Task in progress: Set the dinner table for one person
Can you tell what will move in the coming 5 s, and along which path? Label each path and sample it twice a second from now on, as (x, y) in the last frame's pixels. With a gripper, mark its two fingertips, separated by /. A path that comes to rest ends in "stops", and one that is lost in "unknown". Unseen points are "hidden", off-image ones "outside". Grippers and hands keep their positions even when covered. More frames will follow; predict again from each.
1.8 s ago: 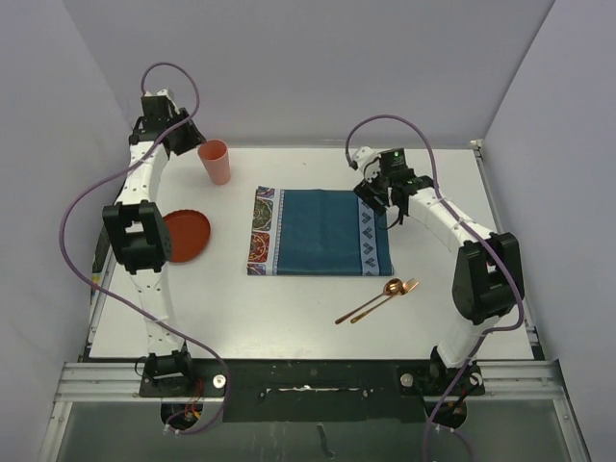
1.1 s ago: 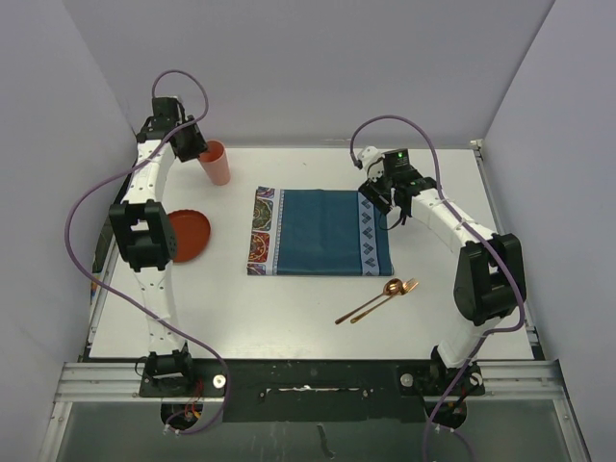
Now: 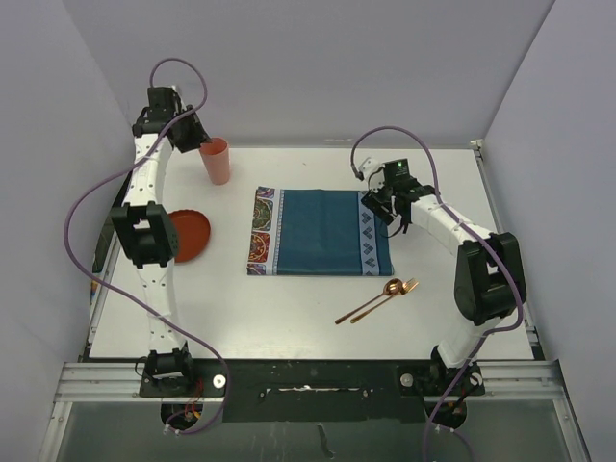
pink plastic cup: (215, 160) (209, 159) (200, 154) (201, 153) (206, 151) (213, 148) (224, 148) (233, 150) (244, 157) (266, 166) (286, 174)
robot's left gripper: (200, 145)/(209, 140) (203, 151)/(211, 146) (193, 137)/(203, 131) (138, 132)/(154, 118) (185, 155)/(194, 138) (175, 148)/(182, 132) (216, 143)/(231, 132) (169, 111)/(186, 99) (228, 176)/(246, 159) (204, 167)/(223, 148) (215, 161)/(238, 146)
robot's right gripper: (389, 212)/(407, 191) (388, 213)/(406, 193) (388, 215)/(406, 196) (395, 214)/(411, 194) (401, 207)/(416, 185) (404, 208)/(419, 185) (357, 174)/(369, 149) (372, 187)/(381, 163) (375, 190)/(384, 166) (371, 193)/(381, 171) (332, 156)/(343, 148)

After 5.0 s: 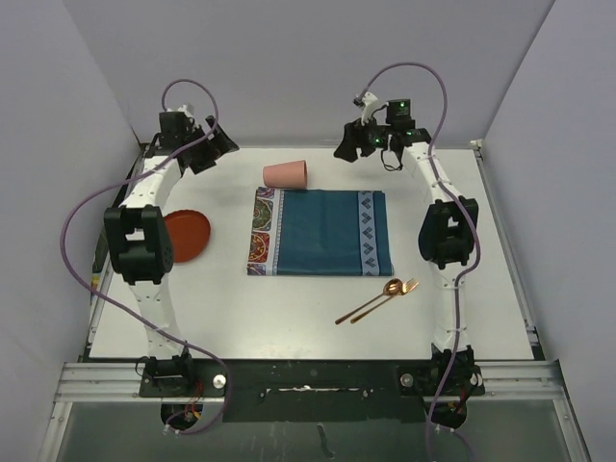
pink plastic cup: (286, 174) (286, 174) (286, 174) (282, 174) (283, 170) (322, 172) (360, 174) (371, 183) (382, 193) (380, 192) (376, 190)
robot's left gripper: (215, 162)/(237, 147) (218, 162)/(243, 150) (218, 180)/(244, 168) (214, 190)/(241, 179) (214, 200)/(242, 190) (221, 196)/(246, 189) (233, 214)/(254, 203) (236, 216)/(255, 204) stops
robot's right gripper: (333, 155)/(346, 146) (304, 187)/(314, 180) (299, 183)/(309, 173) (282, 191)/(289, 181) (288, 182)/(289, 180) (303, 168)/(304, 165) (368, 184)/(369, 182) (380, 197)/(381, 194) (388, 203)/(389, 200) (386, 205)/(386, 202) (380, 198)/(380, 195)

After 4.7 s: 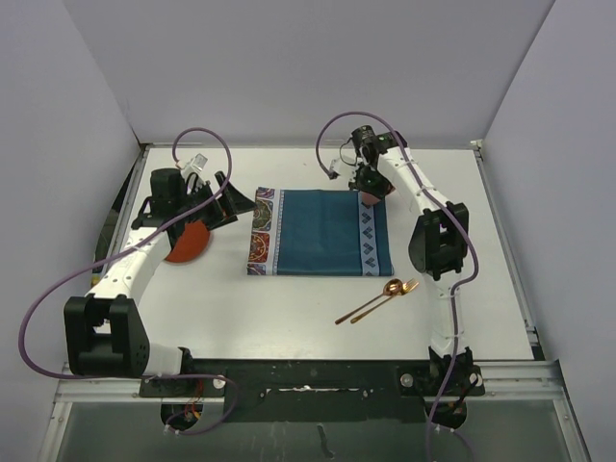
robot's right gripper: (380, 197)/(381, 195) (381, 199)/(382, 197) (385, 207)/(386, 204) (378, 201)/(378, 199) (378, 204)/(378, 201) (378, 204)/(379, 201) (376, 203)/(377, 197) (372, 191)/(374, 181) (372, 190)/(374, 180) (372, 189)/(374, 178) (378, 189)/(380, 178)

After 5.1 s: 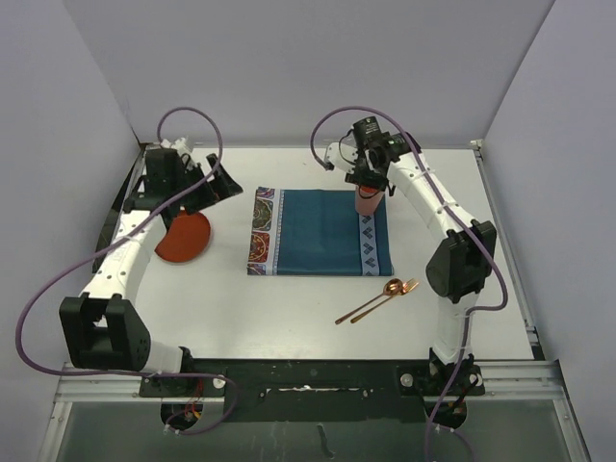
red round plate: (181, 236) (181, 236) (181, 236) (182, 234) (183, 232) (201, 220) (245, 195) (281, 189) (301, 216) (314, 234) (313, 236)
robot's left gripper: (214, 202)/(240, 189) (141, 264)/(146, 249) (148, 258)/(152, 243) (157, 256)/(162, 242) (156, 252)/(162, 239) (163, 243)/(164, 242) (180, 213)/(181, 212) (266, 211)/(267, 210) (293, 233)/(293, 233) (285, 237)/(286, 237) (284, 238)/(290, 236)
robot's right gripper: (379, 184)/(381, 173) (390, 183)/(395, 173) (391, 189)/(396, 179) (402, 190)/(408, 180) (409, 192)/(414, 183) (413, 191)/(419, 182) (418, 190)/(424, 181) (426, 190)/(432, 181) (426, 191)/(433, 182) (426, 197)/(432, 188) (426, 198)/(432, 189)

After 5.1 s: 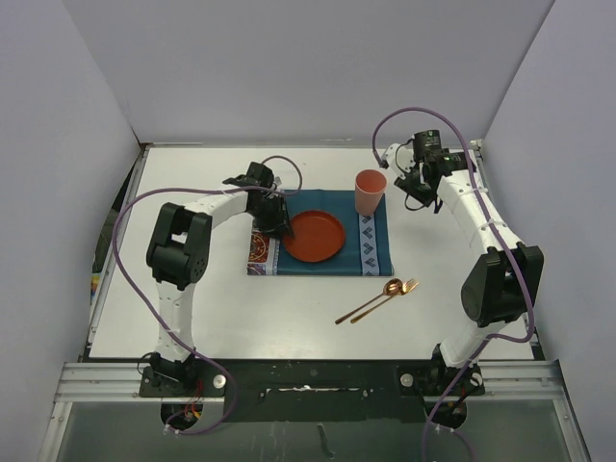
robot's left gripper: (284, 238)/(292, 236) (277, 234)/(304, 225) (215, 193)/(244, 182) (192, 216)/(221, 202) (190, 223)/(218, 208) (192, 223)/(220, 208) (187, 201)/(215, 187) (211, 213)/(217, 208) (234, 198)/(236, 196) (254, 188)/(256, 186) (249, 191)/(253, 188)
robot's right gripper: (426, 199)/(432, 190) (377, 205)/(380, 199) (330, 255)/(330, 254) (314, 275)/(314, 274) (312, 265)/(312, 264) (319, 258)/(319, 257) (323, 250)/(323, 249) (425, 189)/(426, 188) (420, 199)/(421, 198) (421, 204)/(422, 203) (423, 203)/(424, 202)

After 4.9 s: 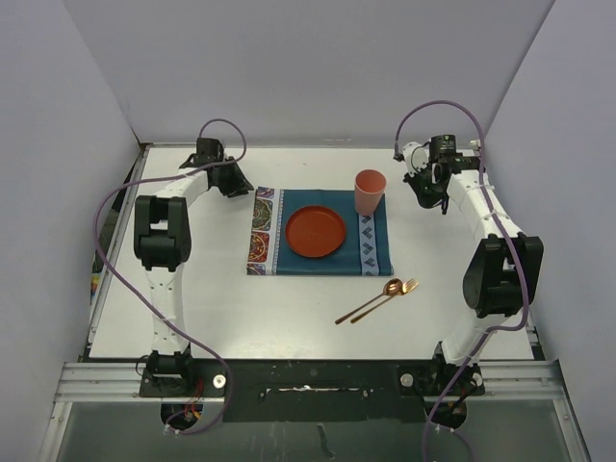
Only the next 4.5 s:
robot's left gripper: (248, 191)/(252, 188) (251, 192)/(255, 189) (256, 196)/(260, 193) (256, 196)/(261, 193) (258, 195)/(258, 195) (250, 192)/(269, 178) (234, 199)/(257, 187) (198, 191)/(234, 195) (293, 289)/(301, 295) (348, 267)/(370, 285)
robot's right gripper: (421, 203)/(423, 202) (424, 203)/(426, 202) (424, 203)/(426, 202) (424, 203)/(426, 202) (424, 203)/(426, 202) (425, 203)/(426, 202) (428, 199)/(430, 198) (420, 227)/(422, 226) (449, 232)/(450, 231) (449, 238)/(450, 237)

